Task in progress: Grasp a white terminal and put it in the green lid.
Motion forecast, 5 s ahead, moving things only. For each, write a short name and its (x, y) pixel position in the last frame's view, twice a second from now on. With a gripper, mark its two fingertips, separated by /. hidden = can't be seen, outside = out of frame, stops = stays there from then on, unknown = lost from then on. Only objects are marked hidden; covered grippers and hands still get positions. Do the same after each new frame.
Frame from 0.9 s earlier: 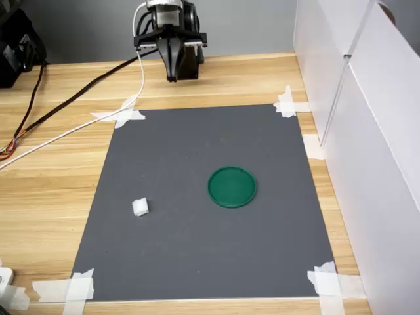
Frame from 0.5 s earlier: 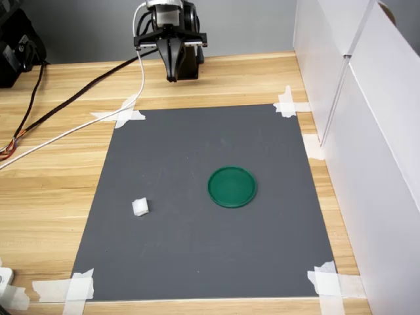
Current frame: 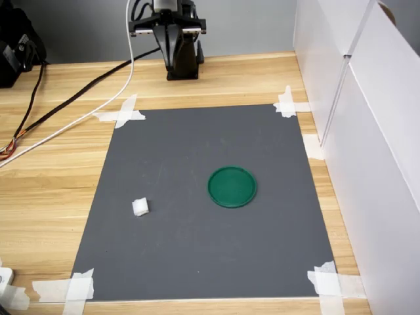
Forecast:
white terminal: (140, 207) (140, 207) (140, 207) (140, 207) (140, 207) (140, 207) (140, 207) (140, 207) (140, 207) (142, 206) (160, 180)
gripper: (171, 71)/(171, 71) (161, 75)/(161, 75) (138, 112)/(138, 112) (104, 151)/(104, 151) (138, 160)/(138, 160) (144, 168)/(118, 187) (154, 163)/(124, 189) (150, 177)/(123, 205) (151, 188)/(126, 215) (144, 194)/(132, 206) (150, 173)/(136, 185)

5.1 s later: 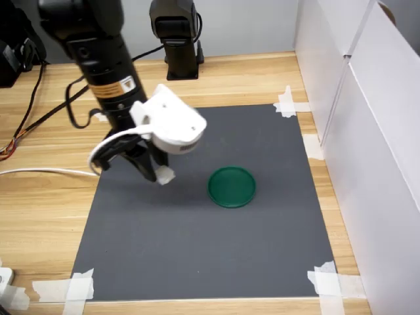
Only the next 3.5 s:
white terminal: (164, 175) (187, 176) (210, 177) (229, 179) stops
gripper: (160, 165)/(148, 178) (222, 147)/(215, 160) (222, 165)/(216, 176) (226, 168)/(219, 181) (234, 159)/(215, 181) (226, 109)/(214, 111) (189, 33)/(189, 33) (137, 29)/(137, 29)

